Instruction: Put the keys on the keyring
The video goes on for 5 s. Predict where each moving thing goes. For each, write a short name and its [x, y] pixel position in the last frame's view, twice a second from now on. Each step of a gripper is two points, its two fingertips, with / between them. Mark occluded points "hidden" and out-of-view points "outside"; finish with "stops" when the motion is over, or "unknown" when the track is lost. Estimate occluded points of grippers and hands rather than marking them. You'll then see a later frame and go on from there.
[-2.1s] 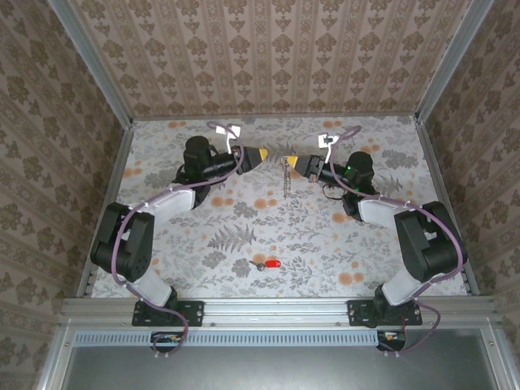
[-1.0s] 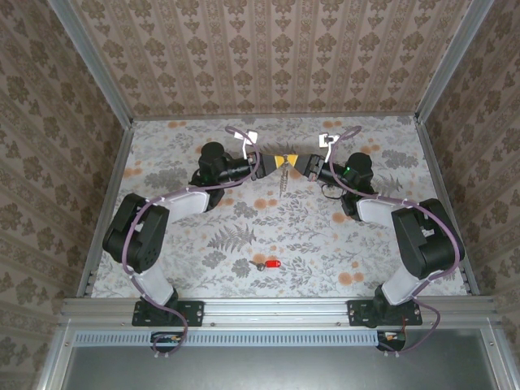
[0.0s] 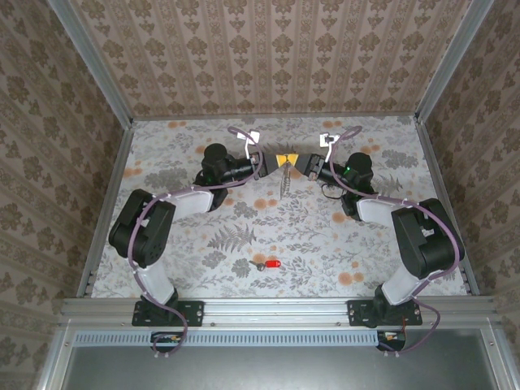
robot's left gripper: [285, 159]/[285, 159] [281, 161]/[281, 161] [282, 166]/[282, 166] [282, 167]/[282, 167] [282, 166]/[282, 167] [268, 152]/[270, 154] [279, 161]/[280, 162] [280, 159]/[281, 160] [281, 159]/[282, 160] stops
robot's right gripper: [289, 156]/[289, 156] [299, 154]/[301, 154] [291, 162]/[293, 162] [287, 165]/[289, 165] [284, 165]/[284, 165] [285, 164]/[285, 164] [286, 162]/[286, 162] [287, 159]/[287, 159] stops

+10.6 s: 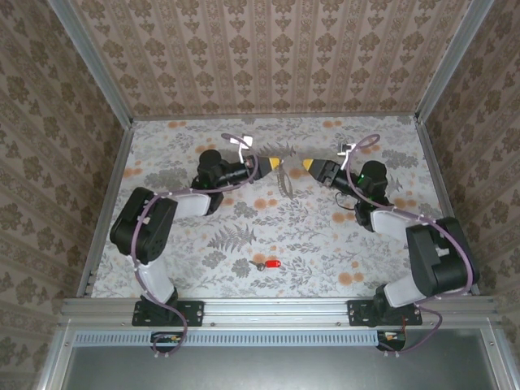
metal keyring holder with rings: [284, 180] [263, 172] [248, 166] [244, 165] [244, 166] [241, 167] [244, 167] [247, 169] [246, 170] [244, 168] [243, 165]
robot's left gripper: [278, 161]/[278, 161] [250, 149]/[251, 150] [240, 146]/[241, 146] [236, 145]/[236, 145] [236, 146]/[236, 146] [235, 148]/[235, 148] [237, 149]/[237, 149] [239, 150]/[239, 150] [239, 150]/[239, 150] [239, 150]/[239, 150] [235, 145]/[235, 145]
robot's right gripper: [304, 161]/[307, 163] [289, 210]/[296, 209] [277, 261]/[287, 256] [268, 269]/[279, 259] [275, 248]/[282, 243] [283, 229]/[291, 226] [270, 254]/[278, 250] [270, 261]/[278, 257] [265, 256]/[273, 253] [264, 241]/[272, 239] [268, 252]/[276, 251]

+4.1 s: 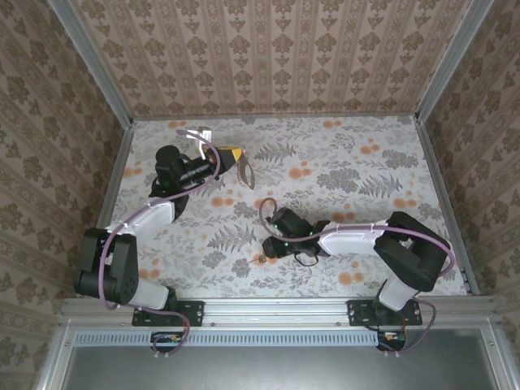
metal keyring holder with rings: [245, 170] [244, 167] [243, 164] [241, 162] [240, 161] [246, 166] [264, 179] [284, 194] [283, 198] [285, 201] [293, 204]
key with red tag: [266, 257] [266, 257] [266, 257] [265, 257] [265, 257] [274, 243] [293, 215] [306, 194] [307, 189] [301, 190] [295, 190]
robot's left gripper: [240, 150]/[240, 150] [239, 149]/[239, 149] [235, 145]/[235, 145] [233, 142]/[233, 142] [232, 141]/[232, 141] [234, 143]/[234, 143] [259, 158]/[259, 158] [277, 176]/[277, 176] [283, 182]/[283, 182] [287, 184]/[287, 184] [290, 187]/[290, 187]
robot's right gripper: [266, 249]/[275, 246] [263, 245]/[271, 243] [267, 252]/[276, 252] [263, 254]/[272, 254] [265, 255]/[269, 255] [273, 240]/[274, 240] [294, 207]/[294, 208] [308, 185]/[308, 185] [308, 182]/[308, 182] [301, 183]/[301, 183] [294, 187]/[294, 187]

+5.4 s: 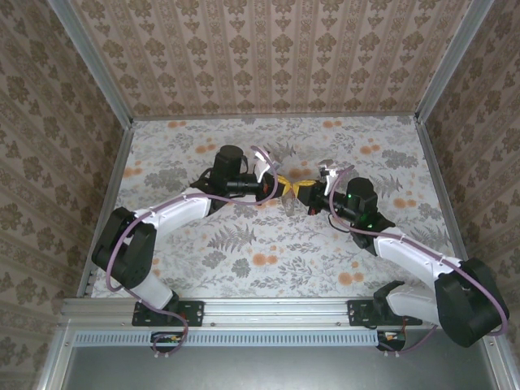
robot's left gripper: [290, 186]/[290, 187] [290, 187]/[290, 187] [290, 186]/[291, 186] [289, 184]/[289, 184] [288, 184]/[288, 184] [283, 177]/[283, 177] stops
robot's right gripper: [294, 185]/[294, 185] [297, 184]/[298, 183] [298, 185]/[298, 185] [297, 184]/[297, 184] [296, 187]/[299, 184] [301, 182]/[309, 179] [294, 175]/[300, 171] [291, 176]/[296, 173] [291, 175]/[296, 172] [294, 176]/[299, 172] [291, 176]/[295, 173]

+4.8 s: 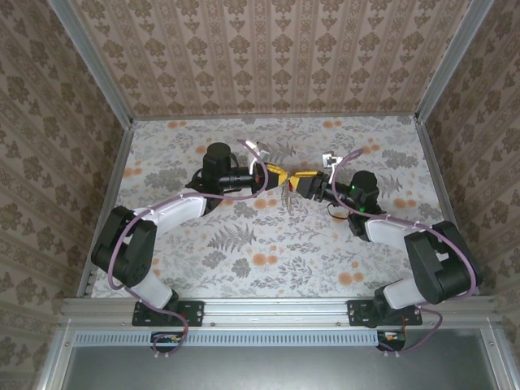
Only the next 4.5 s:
metal keyring holder with rings: [287, 195] [286, 193] [288, 193] [287, 192] [286, 191] [278, 185] [273, 183] [273, 184] stops
key with red tag: [290, 187] [291, 187] [291, 188] [291, 188] [288, 184] [280, 179] stops
robot's left gripper: [286, 175]/[286, 175] [287, 176]/[287, 176] [287, 175]/[287, 175] [288, 173]/[288, 173] [283, 168]/[284, 170] [264, 157]/[267, 163] [266, 164]/[268, 168] [273, 164]/[275, 168] stops
robot's right gripper: [291, 178]/[296, 175] [291, 176]/[293, 175] [291, 175]/[291, 175] [290, 174]/[290, 174] [288, 171]/[288, 171] [280, 165]/[280, 164] [275, 166]/[275, 165] [275, 167]/[275, 167] [275, 167]/[275, 167] [282, 163]/[284, 161]

